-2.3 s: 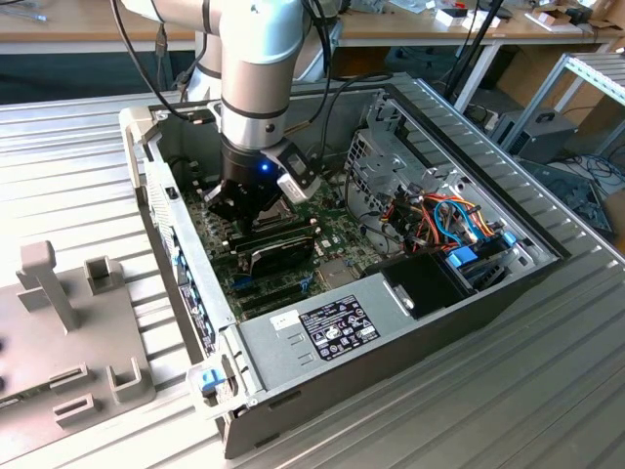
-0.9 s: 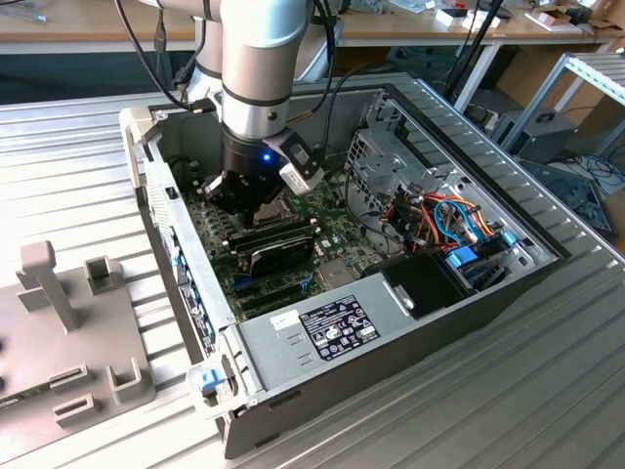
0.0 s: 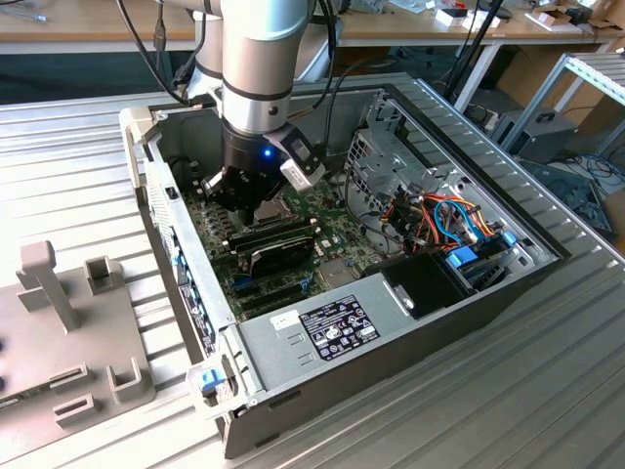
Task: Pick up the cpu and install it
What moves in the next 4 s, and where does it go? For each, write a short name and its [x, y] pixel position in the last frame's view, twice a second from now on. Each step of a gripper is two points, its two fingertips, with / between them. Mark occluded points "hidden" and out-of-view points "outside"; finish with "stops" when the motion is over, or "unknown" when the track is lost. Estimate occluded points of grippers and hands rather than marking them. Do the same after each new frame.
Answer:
gripper: [248, 218]/[248, 218] [248, 215]/[248, 215] [250, 215]/[250, 215] [258, 212]/[258, 212] [268, 210]/[268, 210] [268, 204]/[268, 204] [267, 198]/[267, 198] [271, 195]/[271, 195] [272, 195]/[271, 195]

